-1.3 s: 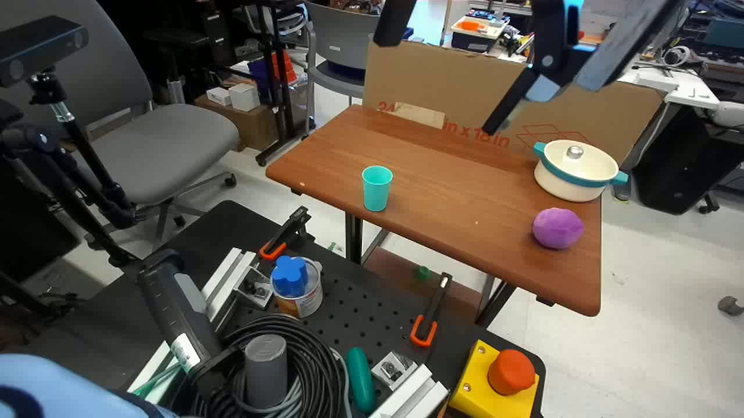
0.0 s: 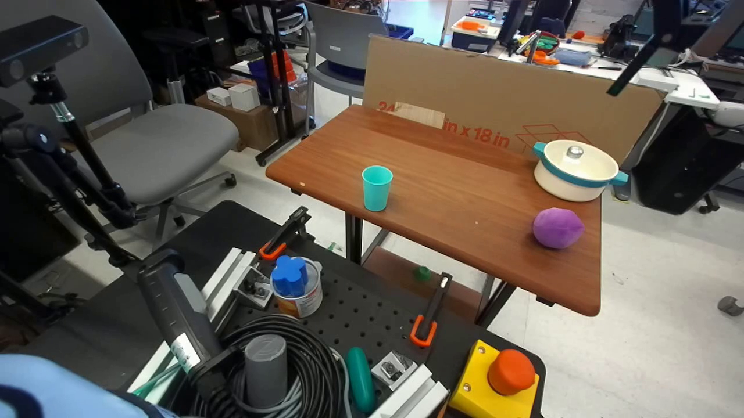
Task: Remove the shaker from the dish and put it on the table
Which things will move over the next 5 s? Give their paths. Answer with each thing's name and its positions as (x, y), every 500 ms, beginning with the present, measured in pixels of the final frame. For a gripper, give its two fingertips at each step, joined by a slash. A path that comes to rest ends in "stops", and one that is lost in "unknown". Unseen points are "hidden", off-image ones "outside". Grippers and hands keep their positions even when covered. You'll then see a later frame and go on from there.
white shaker with silver cap: (570, 167) (570, 167) (570, 167) (570, 167) (570, 167) (571, 168) (571, 169) (566, 160) (534, 111) (502, 61) (443, 118)
gripper: (608, 89)/(509, 42) (680, 126)/(590, 92) (712, 126)/(630, 95) (679, 145)/(610, 117) (644, 151)/(587, 127) (614, 161)/(565, 138) (594, 169)/(554, 152) (584, 171)/(567, 164) (593, 118)/(573, 114) (520, 57)/(501, 52) (453, 119)/(437, 113)

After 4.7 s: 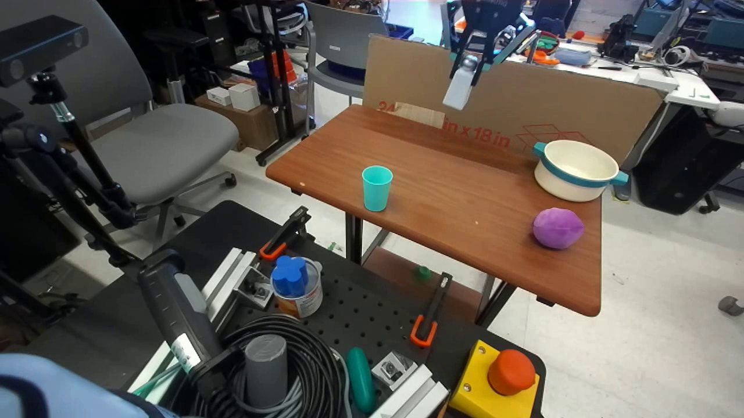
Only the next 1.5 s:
white shaker with silver cap: (462, 82) (443, 132) (444, 149) (444, 149)
gripper: (472, 85)/(454, 79) (450, 139)/(435, 134) (457, 151)/(436, 144) (465, 113)/(420, 99)

